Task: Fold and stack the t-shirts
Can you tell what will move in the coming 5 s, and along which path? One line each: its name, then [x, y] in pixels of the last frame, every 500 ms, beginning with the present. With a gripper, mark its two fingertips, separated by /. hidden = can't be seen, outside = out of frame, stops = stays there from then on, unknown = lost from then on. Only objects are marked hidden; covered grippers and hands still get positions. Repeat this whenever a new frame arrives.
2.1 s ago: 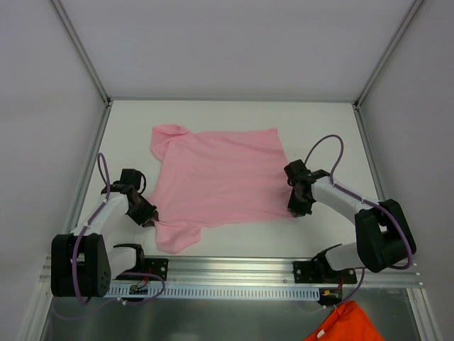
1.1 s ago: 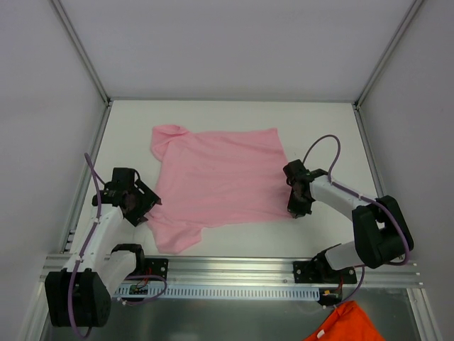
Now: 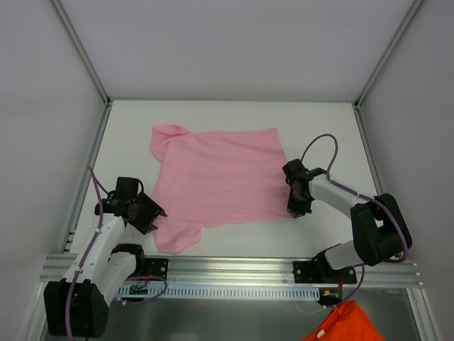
pink t-shirt: [216, 181] [216, 181] [216, 181] [216, 181] [216, 181] [216, 181] [217, 176] [217, 172] [218, 170] stops
robot's left gripper: [156, 226]/[164, 215] [163, 231]/[174, 222] [160, 242]/[172, 232] [156, 245]/[167, 235] [163, 240]/[165, 238] [163, 235]/[163, 235] [162, 214]/[163, 214] [164, 204]/[165, 203] [165, 199]/[165, 198] [164, 192]/[165, 192] [161, 188]/[174, 178]
robot's right gripper: [295, 216]/[295, 216] [295, 216]/[295, 216] [295, 215]/[295, 215] [295, 214]/[295, 214] [297, 212]/[297, 212] [297, 212]/[297, 212] [293, 192]/[293, 192] [296, 190]/[296, 190] [298, 184]/[298, 184] [294, 176]/[294, 176] [292, 176]/[292, 176]

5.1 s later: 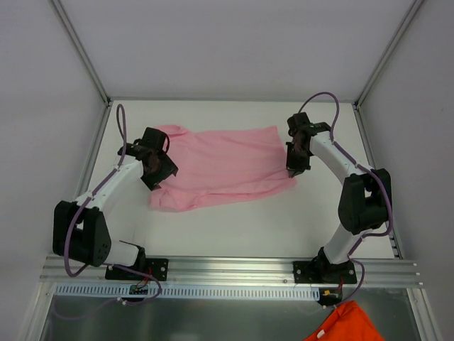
robot's left gripper: [160, 186]/[173, 175] [158, 204]/[169, 195] [161, 207]/[170, 200] [165, 205]/[166, 204] [165, 197]/[166, 197] [166, 184]/[166, 184] [163, 178]/[164, 177] [157, 181]/[158, 180] [157, 173]/[158, 172] [164, 160]/[164, 160] [164, 164]/[165, 163]
robot's right gripper: [291, 176]/[291, 176] [290, 176]/[290, 176] [289, 174]/[289, 174] [290, 174]/[290, 174] [290, 174]/[290, 174] [288, 163]/[288, 163] [287, 157]/[287, 157] [292, 159]/[292, 159] stops

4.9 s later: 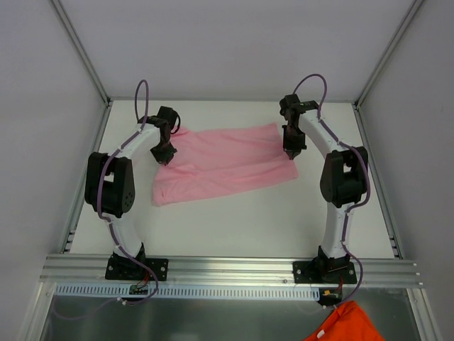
robot's left gripper: [165, 164]/[165, 163] [158, 168]/[170, 162] [155, 158]/[174, 148] [163, 180]/[185, 167] [166, 193]/[187, 180] [156, 206]/[178, 194] [154, 207]/[176, 196] [150, 200]/[171, 186] [151, 210]/[168, 200] [154, 209]/[165, 202] [152, 209]/[160, 203]
robot's right gripper: [293, 158]/[293, 158] [288, 159]/[302, 159] [294, 157]/[294, 157] [284, 159]/[284, 159] [285, 157]/[285, 157] [280, 156]/[280, 156] [273, 165]/[273, 165] [271, 166]/[271, 166] [273, 171]/[273, 171] [274, 175]/[274, 175] [274, 176]/[274, 176]

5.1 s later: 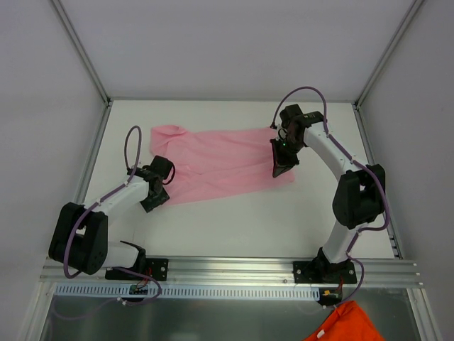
robot's left gripper: [151, 208]/[159, 203] [148, 205]/[160, 198] [146, 195]/[160, 186] [143, 201]/[163, 188] [147, 205]/[162, 196] [145, 201]/[156, 194] [148, 204]/[155, 200] [151, 199]/[152, 198] [144, 198]/[145, 197] [127, 203]/[147, 188] [156, 192]/[172, 180]
robot's right gripper: [274, 176]/[274, 176] [261, 178]/[261, 178] [251, 182]/[251, 182] [255, 182]/[255, 182] [255, 182]/[255, 182] [257, 182]/[257, 182] [260, 181]/[260, 181] [260, 181]/[260, 181] [261, 181]/[261, 181] [263, 181]/[263, 181] [265, 181]/[265, 181]

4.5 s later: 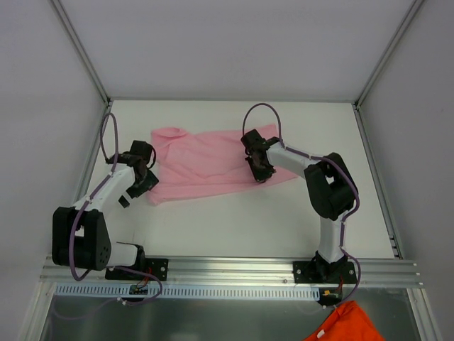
robot's left gripper: [126, 204]/[147, 189] [154, 193]/[171, 180] [174, 194]/[190, 184] [156, 207]/[176, 195] [150, 210]/[170, 198] [146, 211]/[167, 199] [144, 207]/[166, 194] [159, 154]/[180, 140] [161, 145]/[180, 131] [149, 137]/[164, 122] [149, 136]/[161, 122]
robot's right gripper: [263, 181]/[263, 181] [265, 181]/[265, 181] [265, 179]/[265, 179] [271, 177]/[271, 177] [276, 173]/[276, 173] [282, 140]/[282, 140] [277, 157]/[281, 156] [264, 140]/[282, 138] [270, 127]/[283, 129] [272, 137]/[282, 139] [267, 130]/[276, 132]

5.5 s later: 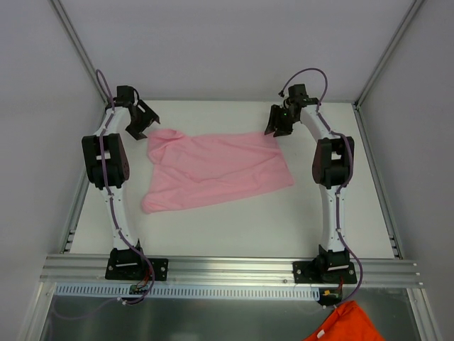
robot's left gripper: [146, 136]/[158, 123] [148, 140]/[160, 127] [149, 139]/[159, 128] [150, 138]/[155, 132] [154, 135]/[154, 135] [153, 127]/[153, 127] [150, 122]/[151, 121] [151, 135]/[151, 134] [153, 159]/[154, 159] [151, 172]/[152, 171] [146, 179]/[149, 176]
robot's right gripper: [266, 134]/[274, 136] [267, 136]/[275, 138] [266, 134]/[275, 135] [271, 137]/[271, 137] [271, 139]/[271, 139] [274, 136]/[274, 136] [282, 124]/[282, 124] [286, 135]/[286, 135] [289, 143]/[289, 143] [288, 150]/[288, 150] [284, 149]/[289, 149]

